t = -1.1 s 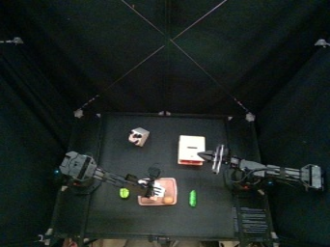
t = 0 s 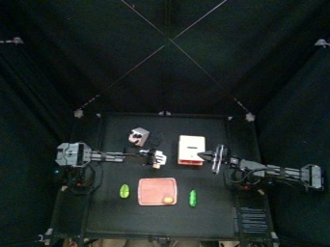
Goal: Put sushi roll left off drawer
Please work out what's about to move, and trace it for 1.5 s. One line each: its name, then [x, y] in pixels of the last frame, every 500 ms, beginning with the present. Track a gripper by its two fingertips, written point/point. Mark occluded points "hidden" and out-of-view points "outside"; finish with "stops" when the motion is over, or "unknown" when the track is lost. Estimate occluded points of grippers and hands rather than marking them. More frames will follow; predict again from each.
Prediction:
sushi roll: [157, 163] [160, 153] stops
robot's left gripper: [156, 157]/[164, 160] [160, 146]/[169, 148] stops

